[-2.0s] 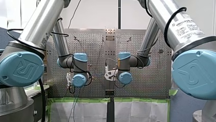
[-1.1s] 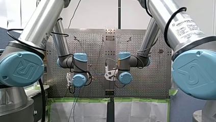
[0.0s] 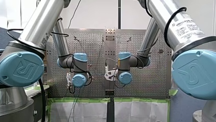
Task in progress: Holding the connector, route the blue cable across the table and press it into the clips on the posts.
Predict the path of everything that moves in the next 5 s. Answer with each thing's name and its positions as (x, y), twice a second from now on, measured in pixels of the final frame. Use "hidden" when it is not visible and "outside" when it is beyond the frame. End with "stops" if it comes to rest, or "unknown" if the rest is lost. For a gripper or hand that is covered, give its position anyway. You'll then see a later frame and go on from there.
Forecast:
thin blue cable: (80, 90) (80, 90) (80, 90) (80, 90) (80, 90) (79, 91) (79, 93) (78, 92) (77, 90) (76, 89) (76, 85)
robot's left gripper: (88, 74) (88, 74) (88, 74) (88, 74) (88, 74) (87, 78) (87, 79) (86, 80) (86, 80) (83, 74) (84, 64)
robot's right gripper: (115, 73) (115, 73) (115, 73) (115, 73) (115, 73) (116, 79) (116, 85) (116, 85) (117, 82) (113, 71) (107, 57)

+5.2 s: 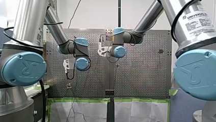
thin blue cable: (76, 84) (74, 80) (72, 76) (68, 73) (67, 73) (66, 73) (66, 72) (66, 72) (66, 73) stops
robot's left gripper: (82, 61) (80, 54) (76, 45) (72, 37) (70, 39) (68, 38) (68, 39) (67, 37) (68, 40) (70, 41) (68, 42)
robot's right gripper: (106, 52) (103, 50) (99, 47) (96, 44) (94, 44) (93, 40) (92, 36) (91, 35) (90, 33) (91, 37) (92, 36)

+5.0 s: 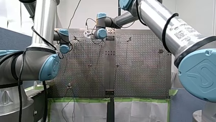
robot's left gripper: (68, 42) (67, 44) (68, 44) (68, 42) (71, 38) (74, 38) (78, 37) (79, 37) (81, 37) (82, 39) (82, 39)
robot's right gripper: (92, 36) (92, 37) (93, 41) (93, 43) (94, 44) (95, 44) (95, 44) (96, 45) stops

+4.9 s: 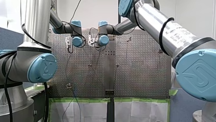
thin blue cable: (70, 72) (69, 73) (71, 74) (73, 74) (74, 75) (77, 76) (77, 75) (77, 75) stops
robot's left gripper: (82, 39) (82, 42) (80, 47) (79, 58) (81, 63) (82, 66) (83, 67) (83, 65) stops
robot's right gripper: (96, 46) (97, 48) (98, 54) (99, 59) (99, 62) (99, 64) (100, 64) (99, 61) (100, 65) (101, 64) (103, 65)

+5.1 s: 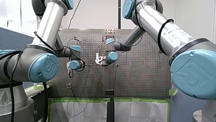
robot's left gripper: (84, 64) (82, 64) (80, 66) (83, 64) (89, 62) (93, 63) (94, 65) (96, 64) (95, 65) (96, 64) (95, 60)
robot's right gripper: (103, 64) (105, 64) (107, 65) (108, 65) (108, 65) (108, 63) (108, 63) (107, 63) (107, 63) (107, 63) (107, 54)

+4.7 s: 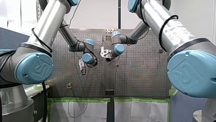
thin blue cable: (80, 73) (80, 72) (80, 70) (80, 68) stops
robot's left gripper: (96, 62) (95, 57) (95, 48) (95, 40) (97, 41) (98, 40) (98, 42) (97, 39) (97, 41) (98, 43) (99, 41)
robot's right gripper: (107, 60) (107, 51) (107, 45) (108, 37) (109, 37) (110, 37) (112, 37) (114, 37) (115, 37) (118, 38) (120, 40)

